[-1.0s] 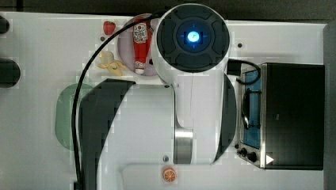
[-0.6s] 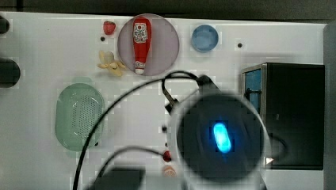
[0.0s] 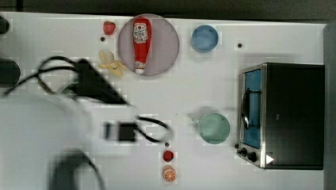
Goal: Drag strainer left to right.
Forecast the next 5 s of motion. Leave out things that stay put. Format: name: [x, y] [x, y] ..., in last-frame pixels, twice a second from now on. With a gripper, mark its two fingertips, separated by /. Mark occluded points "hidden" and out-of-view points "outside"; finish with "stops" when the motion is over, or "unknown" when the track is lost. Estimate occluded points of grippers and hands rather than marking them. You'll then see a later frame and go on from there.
green oval strainer: [80, 117] [80, 117] [80, 117] [80, 117] [81, 117] [84, 116] [94, 114] [117, 113] [140, 113] [161, 111] [176, 111]
gripper: [130, 129]/[102, 99] [76, 139]/[60, 117] [65, 123]/[59, 98] [79, 119]/[79, 96] [94, 130]/[94, 110] [101, 121]/[101, 101] [111, 125]/[111, 103] [134, 124]/[136, 103] [153, 122]/[156, 101] [175, 120]/[178, 99] [192, 119]/[193, 98]

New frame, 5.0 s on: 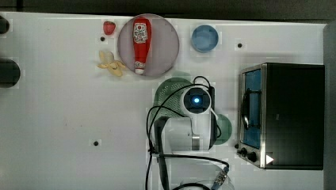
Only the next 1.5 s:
gripper: [191, 119]/[192, 98] [192, 121]/[191, 100] [202, 109]/[194, 86] [196, 110]/[179, 77]

